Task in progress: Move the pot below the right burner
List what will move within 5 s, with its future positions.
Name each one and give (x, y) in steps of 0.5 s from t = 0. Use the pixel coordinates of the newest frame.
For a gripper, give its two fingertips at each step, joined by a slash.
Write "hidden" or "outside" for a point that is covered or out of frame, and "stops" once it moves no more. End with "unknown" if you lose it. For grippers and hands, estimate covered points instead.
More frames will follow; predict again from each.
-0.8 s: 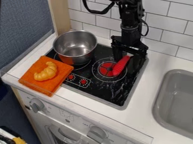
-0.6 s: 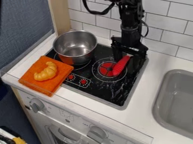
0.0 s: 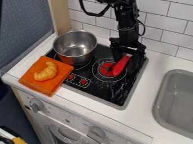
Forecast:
steel pot: (75, 48) (75, 48) (75, 48) (75, 48) (75, 48) (77, 47) (85, 47) (102, 51) (111, 75) (104, 90) (101, 85)
black robot gripper: (117, 62)/(135, 69) (119, 50)/(138, 55) (106, 42)/(125, 48) (93, 34)/(111, 41) (85, 38)/(102, 44) (90, 49)/(101, 53) (100, 51)/(104, 53) (115, 53)/(118, 55) (126, 80)/(130, 82) (119, 102)/(122, 106) (119, 102)/(122, 106)

